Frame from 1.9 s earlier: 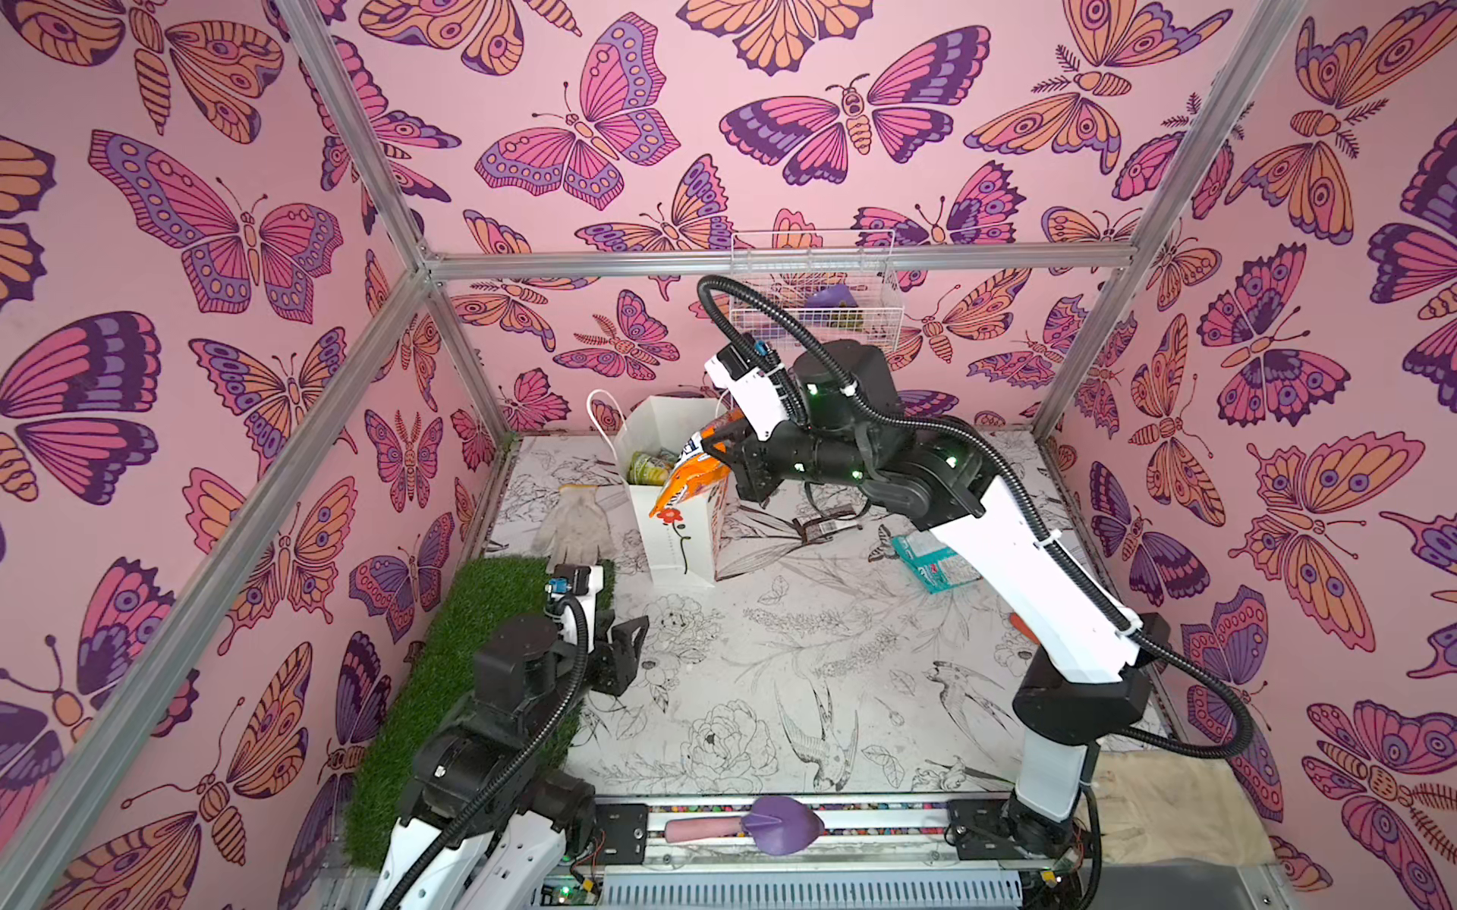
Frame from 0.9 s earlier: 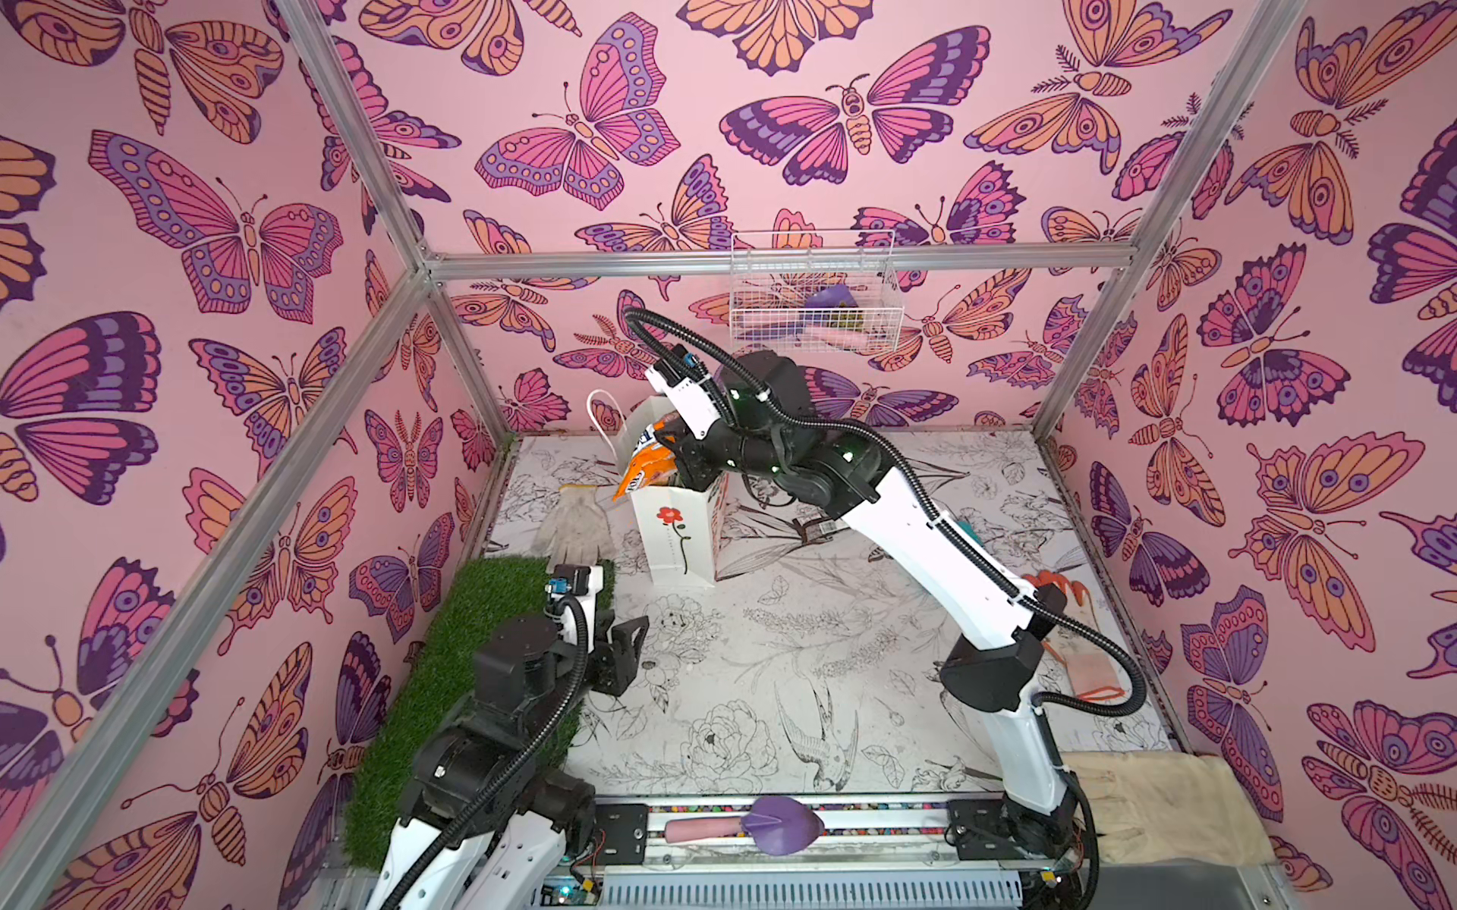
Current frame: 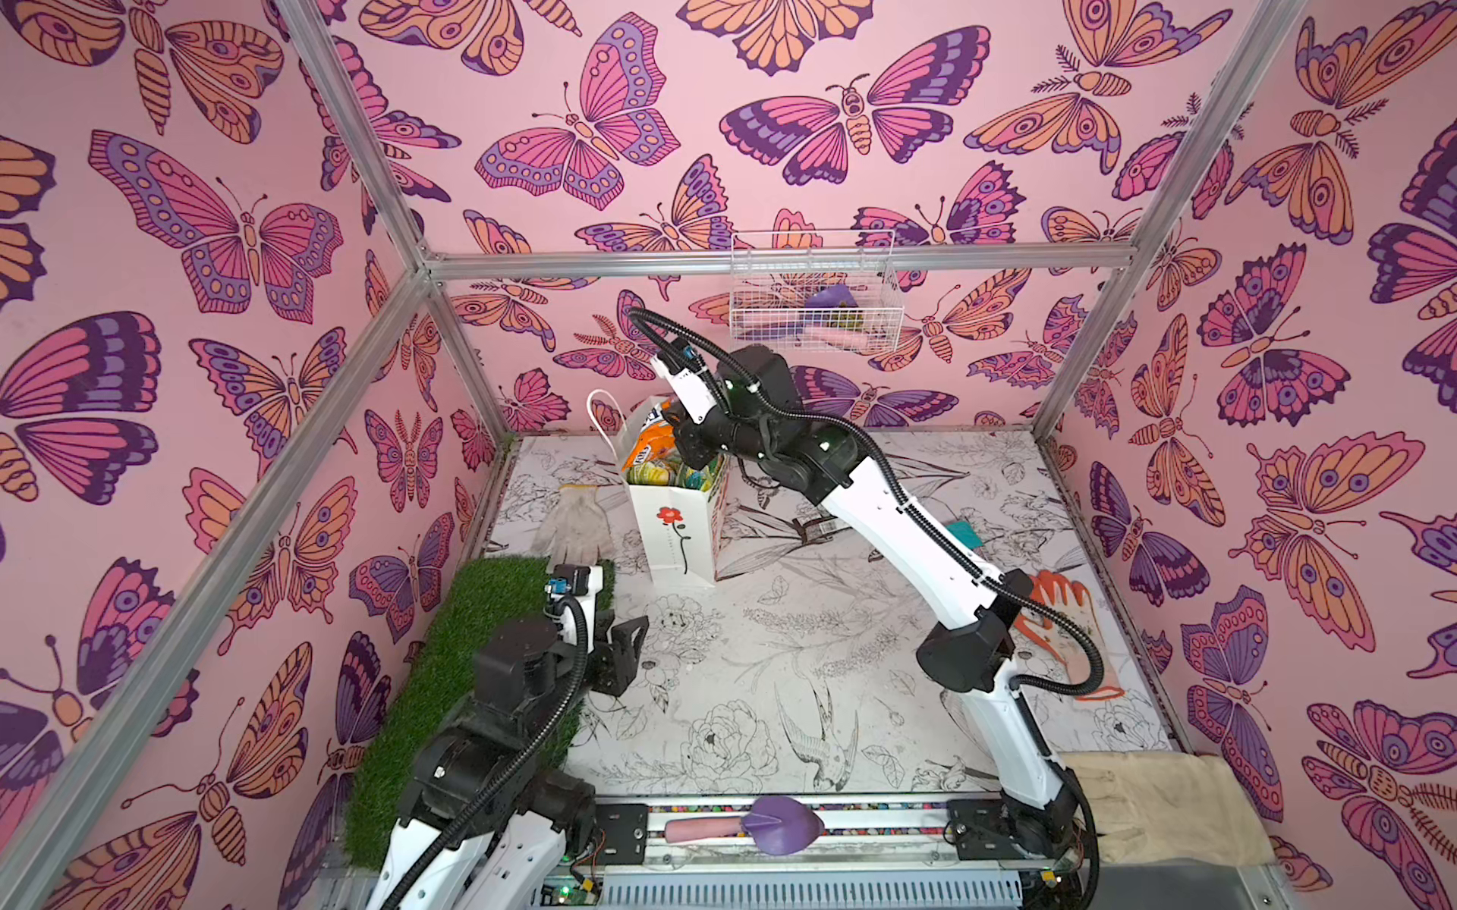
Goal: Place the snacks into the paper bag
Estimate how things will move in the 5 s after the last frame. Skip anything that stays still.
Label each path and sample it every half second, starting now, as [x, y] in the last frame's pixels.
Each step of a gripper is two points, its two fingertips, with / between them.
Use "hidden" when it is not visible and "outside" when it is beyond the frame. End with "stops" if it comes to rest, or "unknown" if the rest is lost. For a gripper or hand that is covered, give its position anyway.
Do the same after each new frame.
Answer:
orange snack packet: [656, 444] [658, 450] [662, 456] [668, 461] [679, 463] [684, 460] stops
robot's right gripper: [662, 411]/[664, 410] [665, 413]/[667, 412] [669, 418]/[670, 417] [671, 425]/[677, 417] [664, 447]/[678, 426] [682, 458]/[714, 415] [750, 468]/[799, 424] [843, 437]/[901, 426] [906, 446]/[960, 465] [950, 495]/[998, 533] [956, 534]/[993, 579]

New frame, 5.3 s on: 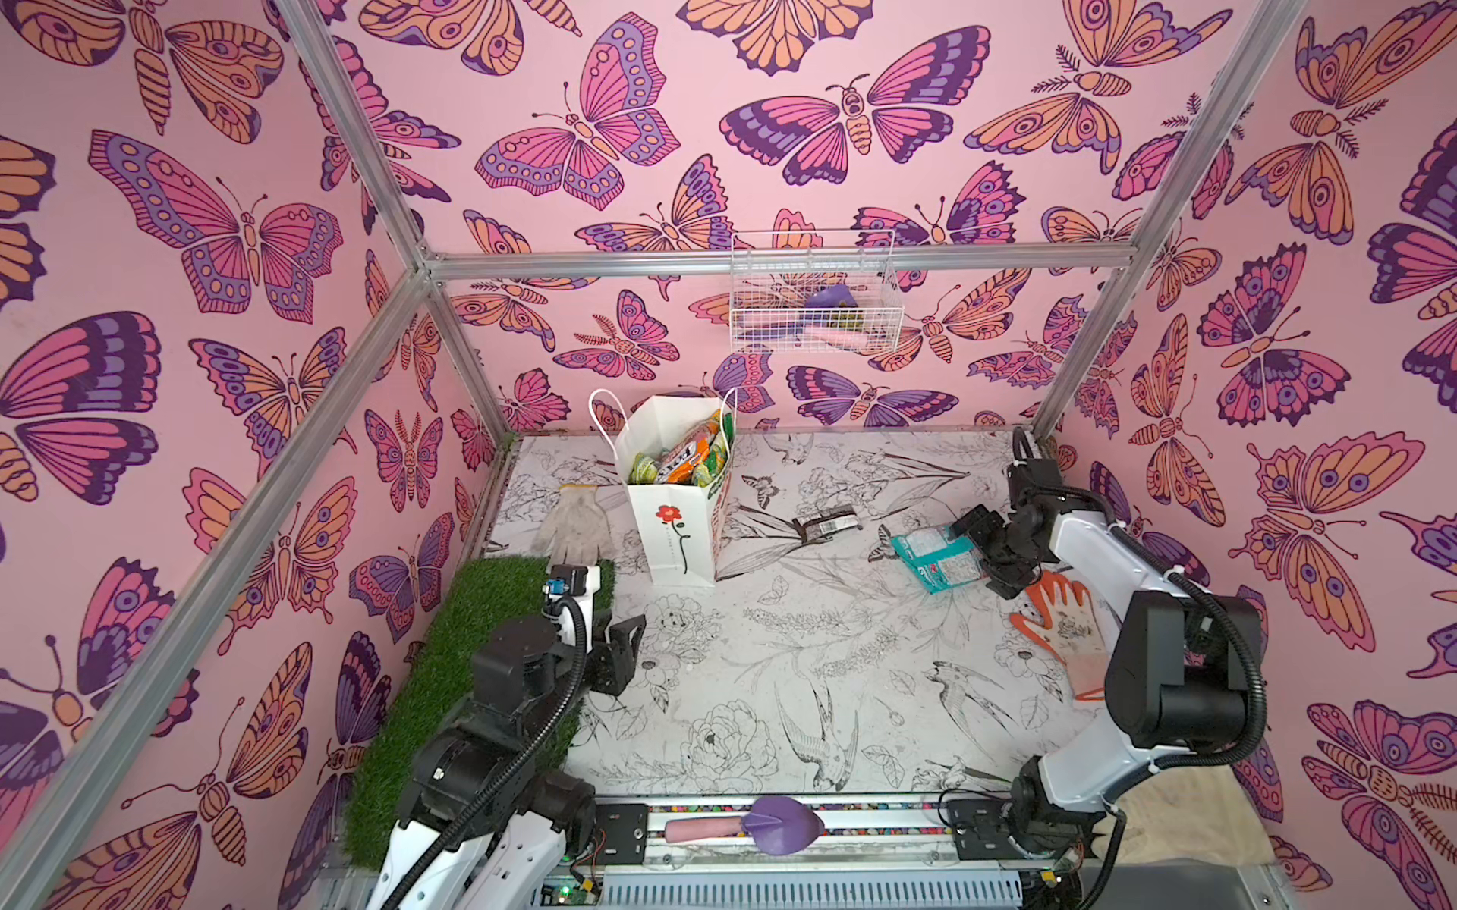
teal snack pouch: [938, 557] [936, 555] [935, 553] [933, 551] [931, 549] [932, 550] [933, 553] [935, 551] [930, 545] [909, 513] [871, 483]
robot's right gripper: [953, 539]/[988, 584] [950, 557]/[979, 598] [945, 561]/[967, 595] [951, 567]/[966, 592] [950, 563]/[958, 579] [954, 571]/[955, 572] [960, 573]/[961, 574] [961, 567]/[961, 569] [952, 549]/[953, 550] [926, 516]/[927, 517] [890, 485]/[892, 485]

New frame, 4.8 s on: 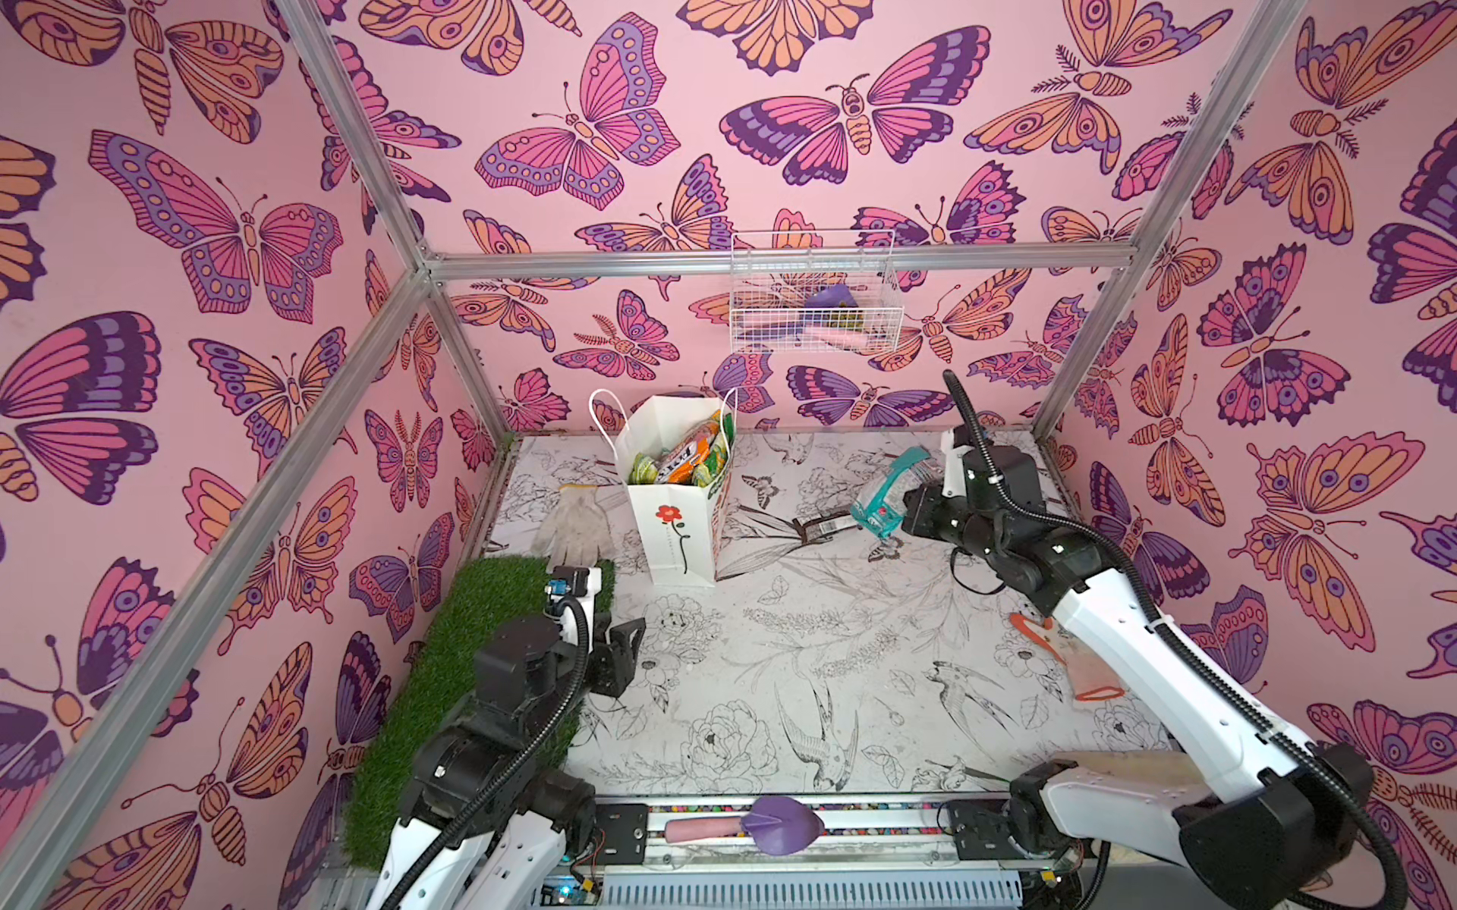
teal snack pouch: [890, 494] [841, 468] [797, 446] [756, 438] [727, 432] [706, 424] [694, 423] [690, 421] [683, 425] [676, 437] [670, 448]
robot's right gripper: [907, 496]/[908, 497] [858, 471]/[860, 471] [811, 455]/[812, 454] [770, 449]/[772, 448] [730, 442]/[732, 441] [716, 429]/[717, 428] [706, 427]/[708, 426] [703, 423]/[704, 423] [696, 425]/[698, 425] stops

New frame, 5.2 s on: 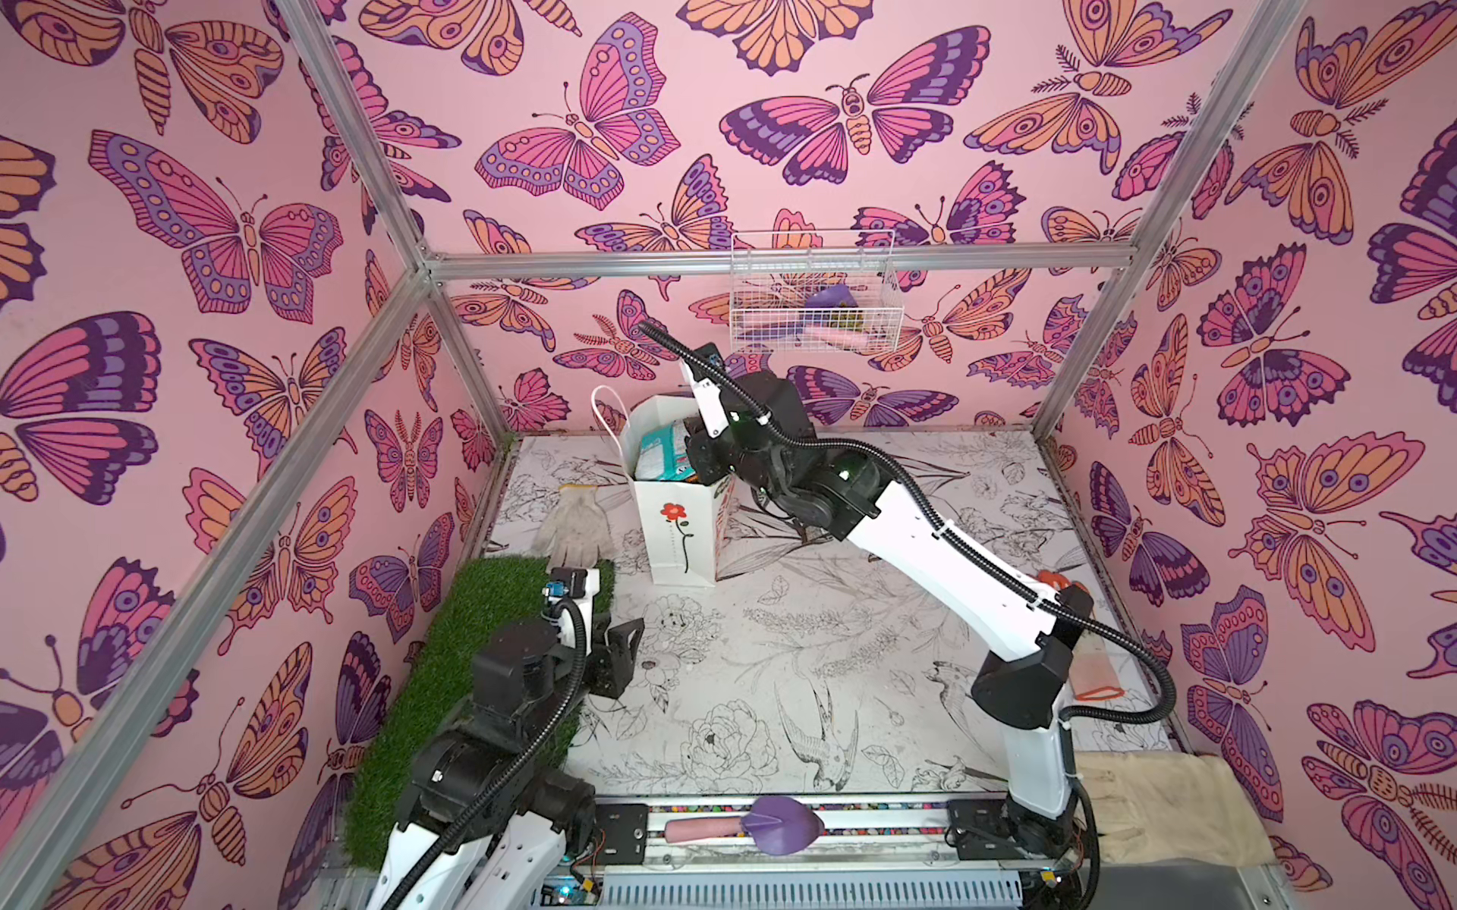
robot's left gripper: [610, 617]/[642, 622] [610, 617]/[642, 622] [631, 616]/[661, 622] [763, 593]/[796, 619] [840, 560]/[885, 596] [837, 541]/[880, 568] [832, 512]/[875, 533] [822, 505]/[863, 523] [813, 505]/[853, 522] [813, 514]/[851, 531] [815, 520]/[847, 535]
robot's right gripper: [685, 422]/[700, 413] [682, 429]/[705, 417] [732, 453]/[785, 430] [911, 507]/[979, 510] [984, 558]/[1059, 568] [995, 581]/[1071, 594] [995, 602]/[1069, 618] stops

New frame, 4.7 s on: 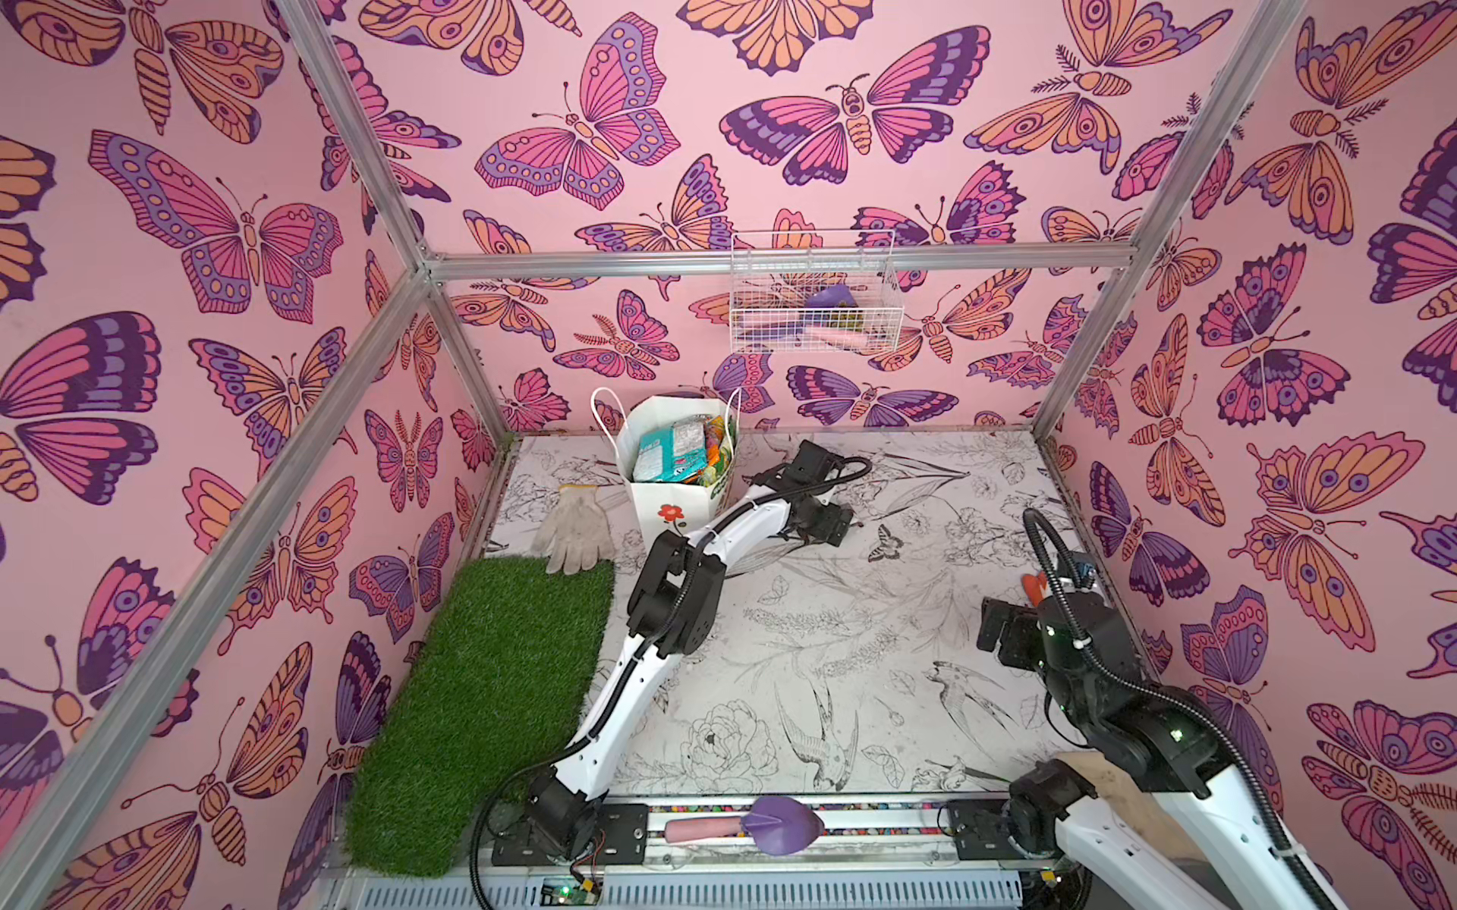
dark brown snack bar: [826, 523] [828, 525] [831, 523] [845, 510] [859, 497] [874, 475] [880, 436] [820, 394] [739, 378] [689, 390] [663, 406]
robot's left gripper: [813, 516]/[850, 532] [821, 525]/[844, 537] [830, 530]/[841, 536] [837, 525]/[845, 530] [851, 512]/[859, 516] [869, 476]/[878, 482] [866, 448]/[875, 454] [818, 407]/[830, 412] [731, 397]/[742, 398] [683, 412]/[694, 411] [656, 423]/[666, 421]

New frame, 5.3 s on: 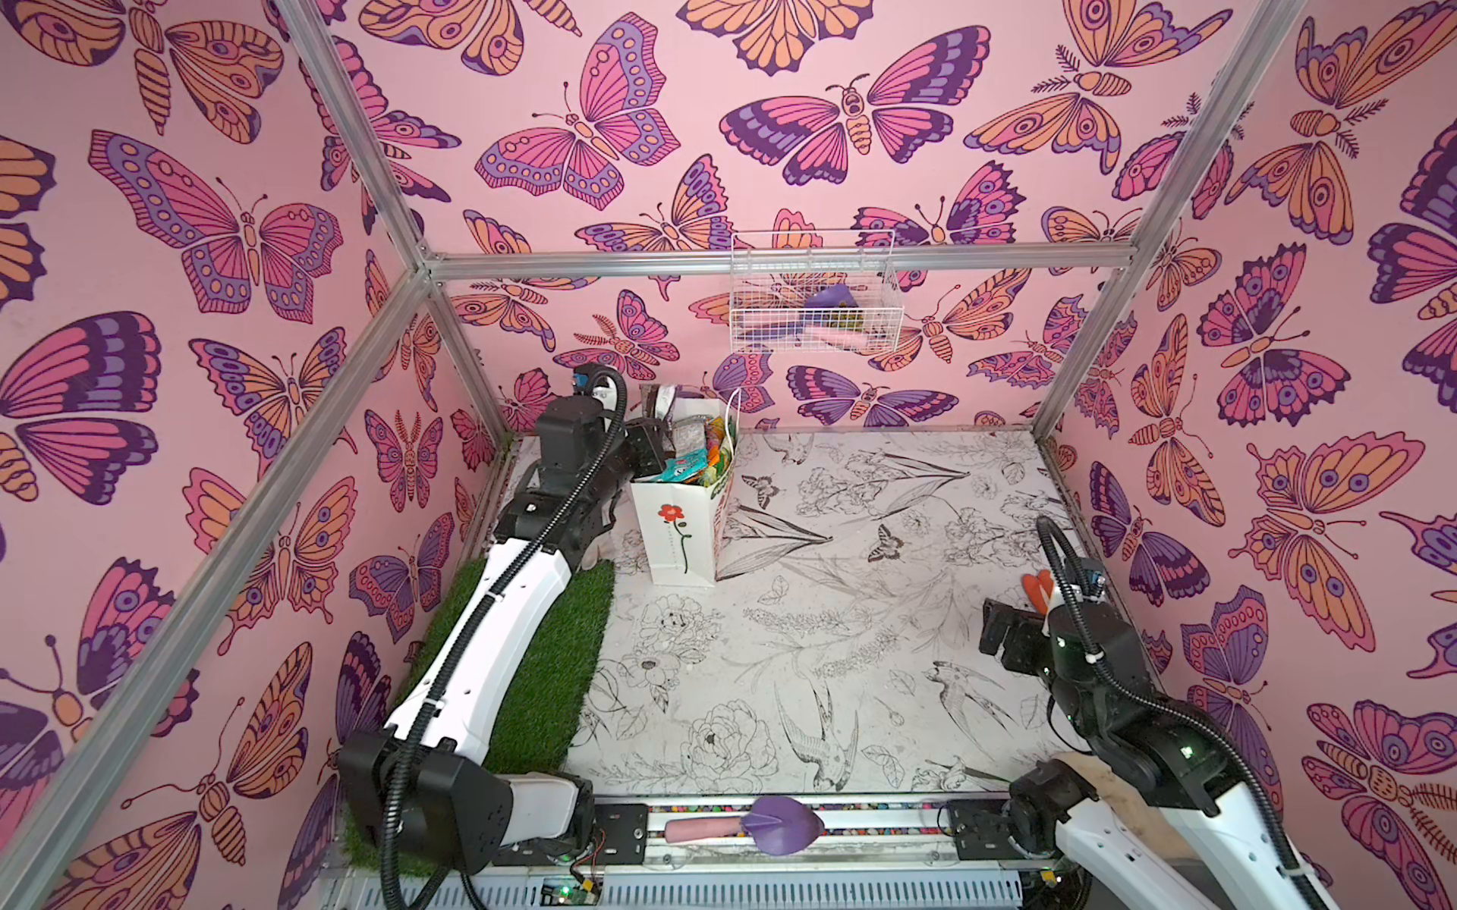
dark brown snack bar: [660, 414] [671, 444] stops
robot's left gripper: [650, 426]/[663, 424] [647, 431]/[663, 427] [652, 455]/[687, 445] [660, 450]/[693, 437] [659, 439]/[692, 426] [633, 433]/[672, 425] [584, 493]/[633, 488] [556, 560]/[607, 552] [552, 586]/[602, 578] [547, 602]/[597, 594] [547, 619]/[596, 612]
robot's right gripper: [987, 603]/[1058, 618] [987, 603]/[1058, 618] [986, 603]/[1057, 618] [986, 603]/[1057, 618] [984, 603]/[1055, 617] [974, 604]/[1044, 617] [965, 604]/[1033, 613] [956, 603]/[1023, 609] [959, 602]/[1026, 609] [977, 602]/[1045, 619] [967, 614]/[1035, 620]

